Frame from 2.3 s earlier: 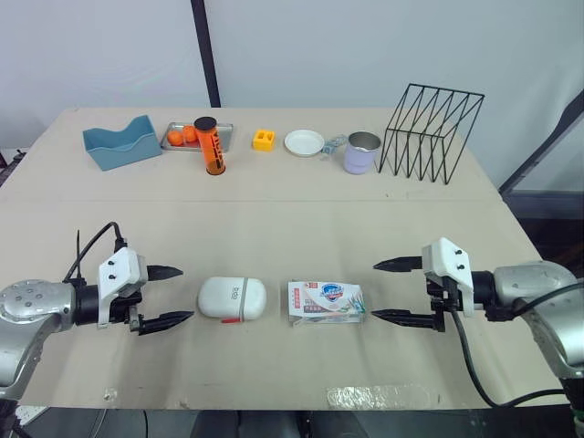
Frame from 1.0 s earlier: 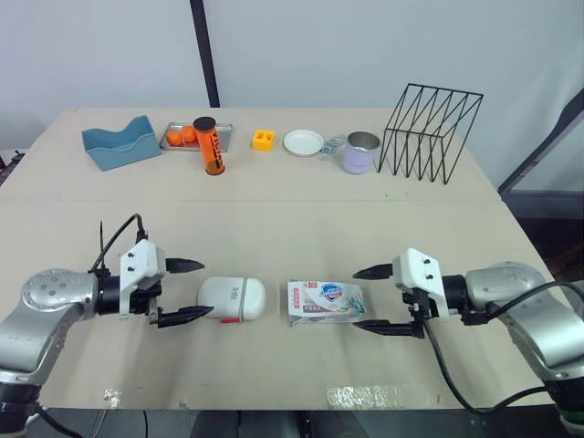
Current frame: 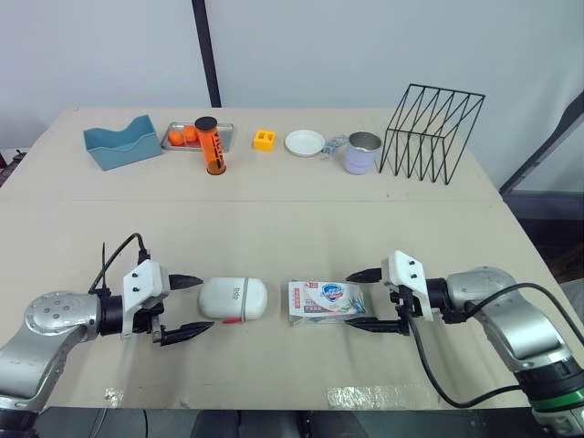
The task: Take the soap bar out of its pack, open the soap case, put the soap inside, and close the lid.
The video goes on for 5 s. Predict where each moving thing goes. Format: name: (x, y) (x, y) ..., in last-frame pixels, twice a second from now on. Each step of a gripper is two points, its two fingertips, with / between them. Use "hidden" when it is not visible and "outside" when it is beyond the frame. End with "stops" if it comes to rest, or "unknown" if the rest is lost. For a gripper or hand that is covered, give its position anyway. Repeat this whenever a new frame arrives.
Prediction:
printed white soap pack: (326, 302) (327, 304) (325, 305) (347, 306) (369, 307) (387, 303) (405, 292) (419, 286) (413, 289) (407, 292) (424, 295)
left gripper: (203, 281)/(214, 323) (204, 278)/(216, 319) (204, 277)/(216, 318) (208, 275)/(220, 317) (212, 273)/(224, 316) stops
right gripper: (345, 279)/(344, 320) (349, 288)/(346, 320) (349, 292)/(343, 316) (371, 290)/(368, 315) (393, 287)/(393, 313) (411, 282)/(413, 307) (429, 273)/(431, 297) (442, 263)/(447, 287) (436, 265)/(441, 291) (430, 268)/(434, 294) (450, 272)/(452, 298)

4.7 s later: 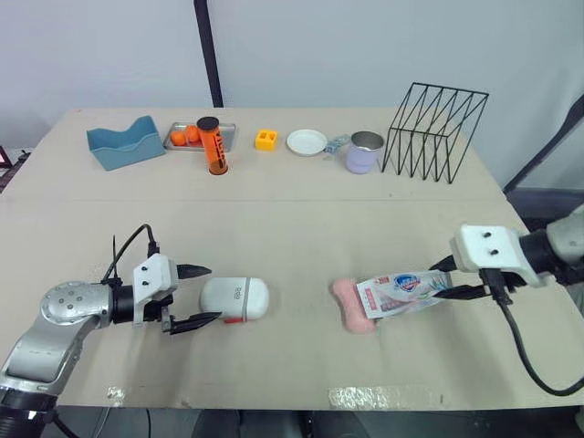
printed white soap pack: (404, 294) (437, 295) (456, 261) (460, 238) stops
pink soap bar: (352, 305) (352, 305) (352, 305) (352, 305) (352, 305) (352, 305) (352, 305) (352, 305) (352, 304) (352, 304) (382, 290)
left gripper: (213, 271)/(223, 313) (211, 270)/(222, 313) (210, 270)/(221, 311) (208, 269)/(218, 310) (206, 269)/(216, 310) (203, 270)/(213, 311) (201, 274)/(211, 315) (200, 278)/(210, 319) (198, 280)/(208, 321) (197, 280)/(207, 321) (194, 283)/(205, 322)
right gripper: (428, 269)/(432, 296) (464, 273)/(465, 299) (483, 258)/(473, 274) (465, 250)/(451, 268) (429, 255)/(419, 287) (397, 261)/(390, 303) (381, 269)/(368, 305) (364, 277)/(346, 307) (357, 284)/(339, 308) (357, 290)/(341, 309) (381, 276)/(377, 303)

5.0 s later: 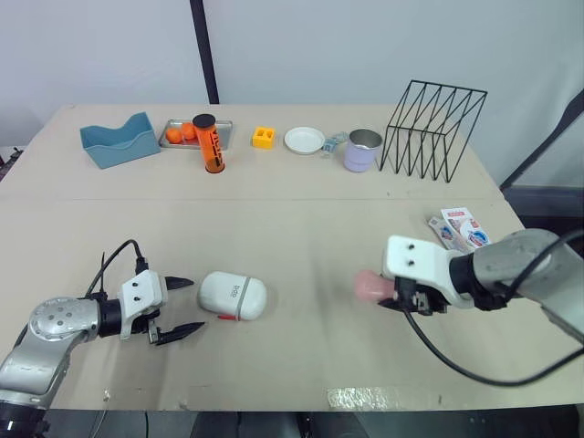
pink soap bar: (382, 290) (370, 300) (368, 305) stops
white soap case body with red strap: (224, 295) (224, 295) (225, 295) (225, 294) (225, 293) (225, 295) (224, 295) (224, 294) (225, 289) (233, 270) (241, 262)
white soap case lid: (255, 299) (255, 299) (255, 299) (256, 297) (256, 297) (256, 297) (255, 297) (255, 297) (256, 293) (265, 274) (274, 264)
left gripper: (194, 283)/(205, 322) (195, 280)/(206, 320) (192, 268)/(201, 309) (205, 255)/(205, 297) (222, 263)/(216, 304) (230, 271)/(222, 312) (231, 274)/(222, 314) (229, 274)/(221, 313) (229, 268)/(222, 308) (236, 246)/(230, 289) (241, 237)/(238, 282)
right gripper: (381, 276)/(377, 303) (361, 287)/(374, 333) (353, 253)/(359, 302) (325, 267)/(326, 319) (324, 269)/(318, 318) (324, 271)/(316, 318) (323, 272)/(316, 318) (322, 271)/(314, 318) (318, 270)/(308, 312) (303, 262)/(286, 283) (282, 266)/(266, 280)

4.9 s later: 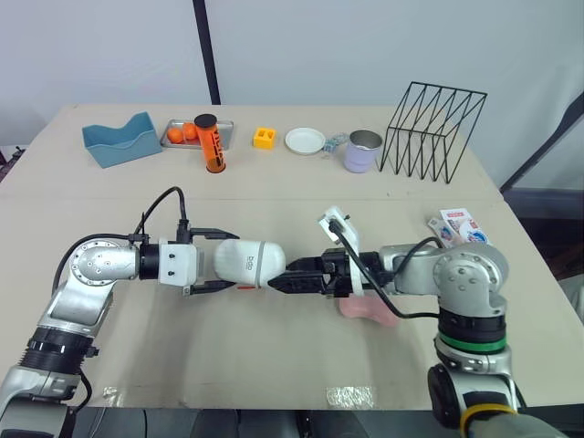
white soap case body with red strap: (239, 262) (247, 260) (245, 259) (245, 264) (236, 271) (221, 280) (217, 290) (219, 294) (223, 296) (229, 295) (234, 293)
white soap case lid: (273, 265) (281, 262) (279, 262) (282, 264) (299, 257) (344, 250) (420, 272) (469, 276) (446, 278) hidden (446, 278)
gray ribbed soap tray: hidden hidden hidden hidden (241, 275) (227, 282) (225, 292) (227, 295) (231, 297) (235, 297) (239, 296)
left gripper: (240, 237)/(236, 283) (247, 235)/(245, 280) (246, 234)/(243, 280) (246, 240)/(242, 284) (236, 248)/(232, 291) (218, 258)/(219, 303) (215, 269)/(217, 314) (216, 272)/(219, 318) (220, 275)/(224, 320) (226, 275)/(226, 317) (234, 273)/(227, 313)
right gripper: (284, 267)/(267, 283) (274, 261)/(260, 268) (275, 261)/(264, 263) (280, 262)/(270, 266) (296, 254)/(286, 257) (341, 245)/(329, 256) (419, 263)/(405, 280) (468, 271)/(454, 279) (451, 276)/(438, 287) (388, 251)/(375, 281) (350, 259)/(339, 297)

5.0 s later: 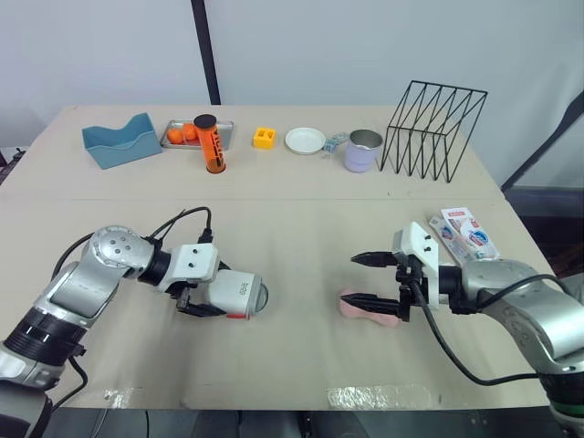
white soap case body with red strap: (234, 293) (231, 291) (226, 287) (208, 292) (189, 297) (180, 302) (176, 304) (169, 304) (170, 301) (173, 298) (176, 300)
gray ribbed soap tray: (239, 296) (241, 296) (248, 295) (250, 297) (253, 300) stops
left gripper: (234, 273)/(227, 313) (231, 272)/(223, 309) (226, 269)/(220, 306) (207, 274)/(203, 312) (188, 279)/(186, 319) (179, 283)/(178, 324) (175, 286)/(174, 327) (166, 286)/(167, 327) (166, 283)/(169, 324) (169, 279)/(172, 321) (173, 282)/(175, 323)
right gripper: (350, 259)/(339, 297) (347, 262)/(335, 299) (345, 259)/(334, 297) (341, 260)/(332, 298) (337, 260)/(329, 298) (333, 260)/(326, 299) (329, 259)/(323, 300) (326, 258)/(320, 299) (325, 258)/(318, 297) stops

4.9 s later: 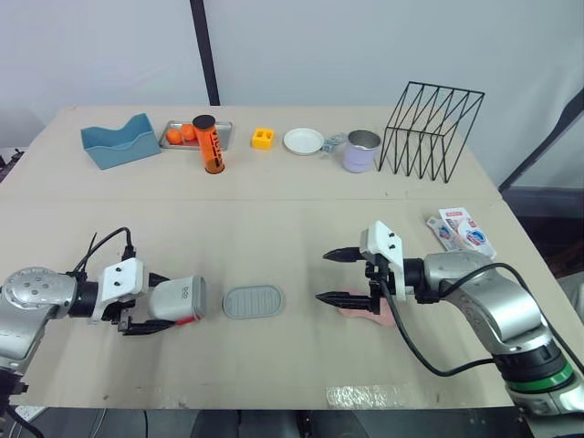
left gripper: (173, 281)/(176, 322) (170, 285)/(173, 326) (168, 288)/(170, 329) (171, 283)/(174, 326) (174, 276)/(178, 318) (173, 273)/(176, 317) (176, 265)/(179, 312) (206, 270)/(210, 318) (231, 274)/(234, 324) stops
right gripper: (322, 256)/(315, 296) (321, 256)/(313, 296) (319, 256)/(312, 295) (318, 255)/(311, 294) (317, 254)/(310, 293) (317, 255)/(310, 295) (322, 258)/(318, 299) (350, 260)/(347, 302) (372, 266)/(370, 309) (367, 284)/(368, 329) (361, 290)/(360, 328)

